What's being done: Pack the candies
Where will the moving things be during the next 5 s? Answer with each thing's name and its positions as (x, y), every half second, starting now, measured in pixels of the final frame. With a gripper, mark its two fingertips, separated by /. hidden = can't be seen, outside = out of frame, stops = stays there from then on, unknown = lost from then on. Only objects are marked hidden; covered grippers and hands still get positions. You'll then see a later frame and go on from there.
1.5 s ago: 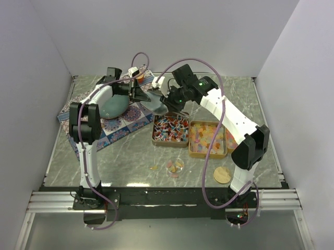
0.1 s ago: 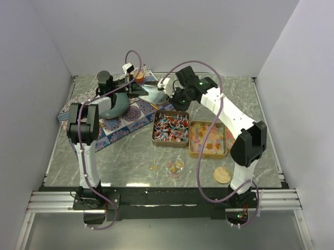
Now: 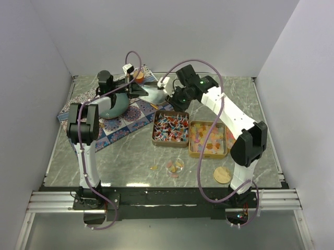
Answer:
metal scoop: (157, 95) (158, 97) (159, 98) (161, 100) (172, 109) (182, 118) (182, 121) (176, 126) (170, 131) (166, 131) (163, 132)
square tin of lollipops: (171, 129) (171, 129) (171, 129) (171, 129) (171, 129) (171, 129) (170, 129) (170, 130) (168, 130) (166, 132) (163, 133)
robot's left gripper: (148, 94)/(148, 94) (148, 96)/(148, 96) (150, 96)/(150, 96) (151, 96)/(151, 96) (139, 93)/(144, 88) (131, 115)/(137, 109) (132, 126)/(137, 119) (134, 138)/(137, 133) (134, 135)/(136, 131) (134, 135)/(137, 131) (134, 132)/(137, 128)
robot's right gripper: (175, 110)/(177, 107) (181, 107)/(183, 99) (179, 109)/(181, 101) (178, 107)/(179, 104) (191, 107)/(191, 104) (204, 104)/(202, 102) (195, 103)/(193, 101) (191, 106)/(188, 104) (187, 116)/(185, 114) (183, 121)/(181, 119) (181, 124)/(180, 122)

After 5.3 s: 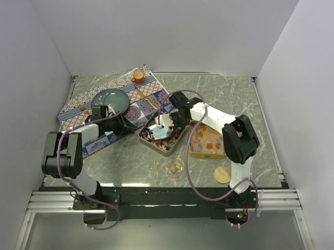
robot's left gripper: (134, 132)/(137, 128) (134, 130)/(137, 126) (129, 137)/(129, 137) (135, 147)/(135, 147) (143, 146)/(143, 146) (143, 146)/(143, 146) (144, 146)/(144, 146) (144, 144)/(144, 144) (143, 141)/(143, 141) (141, 139)/(141, 139) (141, 137)/(141, 137)
robot's right gripper: (181, 126)/(180, 123) (180, 127)/(179, 124) (179, 126)/(178, 123) (179, 126)/(178, 123) (177, 128)/(176, 125) (175, 134)/(175, 131) (173, 135)/(174, 132) (174, 136)/(175, 133) (174, 135)/(175, 133) (174, 137)/(175, 134) (176, 139)/(177, 136)

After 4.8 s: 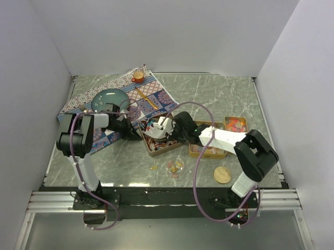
metal scoop: (157, 130) (159, 127) (162, 124) (177, 135) (189, 150) (191, 154) (189, 151) (179, 133) (178, 120) (182, 107) (204, 112)
robot's left gripper: (141, 138)/(141, 138) (142, 137)/(142, 137) (141, 135)/(141, 134) (136, 121)/(142, 118) (136, 117)/(141, 113) (135, 117)/(140, 113) (137, 115)/(142, 110) (157, 116)/(161, 115) (166, 117)/(168, 116) (171, 108)/(172, 107) (148, 87)/(152, 84)
robot's right gripper: (174, 138)/(176, 135) (175, 138)/(177, 135) (180, 128)/(181, 125) (199, 139)/(199, 135) (212, 151)/(212, 147) (213, 150)/(212, 146) (213, 147)/(212, 143) (203, 133)/(203, 130) (194, 120)/(195, 117) (193, 122)/(195, 119) (222, 123)/(225, 121)

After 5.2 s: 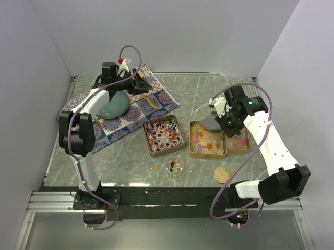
metal scoop: (213, 122) (217, 125) (215, 131) (210, 134) (205, 137) (197, 138) (190, 139) (189, 138) (188, 148) (187, 152) (187, 153)
square tin of lollipops: (164, 136) (164, 136) (164, 136) (164, 136) (162, 137) (157, 139) (151, 141) stops
square gold tin of pastel candies: (208, 139) (208, 139) (208, 139) (207, 139) (205, 140) (198, 139) (191, 139) stops
robot's left gripper: (149, 91)/(152, 87) (148, 98)/(151, 95) (143, 105)/(147, 102) (143, 107)/(147, 104) (142, 107)/(146, 103) (142, 108)/(146, 104) (140, 108)/(145, 105) (140, 105)/(145, 102) (140, 102)/(145, 99) (139, 97)/(143, 94) (137, 96)/(141, 93)
robot's right gripper: (228, 136)/(231, 134) (239, 128)/(241, 125) (238, 133)/(239, 130) (238, 133)/(238, 129) (226, 132)/(225, 129) (216, 136)/(216, 133) (209, 143)/(210, 140) (211, 138)/(211, 135) (212, 150)/(211, 146) (214, 143)/(213, 139) (214, 140)/(212, 137)

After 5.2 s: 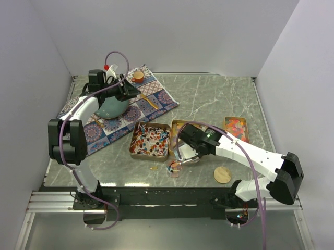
metal scoop: (187, 154) (176, 118) (168, 108) (162, 100) (165, 101) (170, 102) (189, 101) (237, 105) (253, 109) (265, 113) (263, 113)
robot's left gripper: (137, 96)/(141, 92) (143, 100)/(147, 96) (154, 99)/(157, 95) (158, 99)/(158, 99) (158, 100)/(158, 100) (163, 103)/(163, 103) (164, 91)/(164, 86) (188, 86)/(192, 86) (218, 125)/(223, 125) (219, 125)/(227, 125) (220, 125)/(227, 126)
robot's right gripper: (213, 139)/(212, 136) (206, 119)/(206, 116) (190, 111)/(191, 108) (183, 113)/(187, 105) (187, 114)/(190, 108) (188, 115)/(189, 112) (205, 110)/(208, 107) (248, 123)/(252, 122) (270, 129)/(275, 130) (269, 131)/(273, 131) (267, 132)/(272, 133)

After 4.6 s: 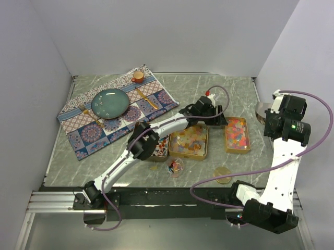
metal scoop: (265, 113) (262, 113) (260, 113) (257, 113) (257, 113) (257, 115) (258, 116) (260, 116) (258, 118) (255, 119) (253, 118)
square gold tin of pastel candies: (188, 141) (189, 141) (189, 141) (189, 141) (189, 143) (188, 146) (185, 144) (182, 143) stops
narrow gold tin of bright candies: (237, 135) (232, 135) (228, 134) (224, 134) (223, 137) (223, 145) (222, 142) (221, 138) stops
robot's left gripper: (219, 125)/(227, 125) (220, 125)/(227, 126) (217, 125)/(221, 127) (212, 122)/(216, 125) (213, 128)/(217, 131) (216, 134)/(218, 138) (219, 131)/(220, 134) (221, 124)/(221, 128) (219, 124)/(220, 131) (199, 125)/(205, 129) (196, 141)/(210, 146)
robot's right gripper: (268, 131)/(273, 132) (266, 133)/(271, 133) (263, 132)/(267, 132) (261, 131)/(265, 131) (261, 132)/(265, 132) (259, 133)/(264, 134) (262, 134)/(266, 135) (266, 135)/(271, 135) (267, 139)/(271, 138) (264, 137)/(268, 136) (260, 135)/(264, 135)

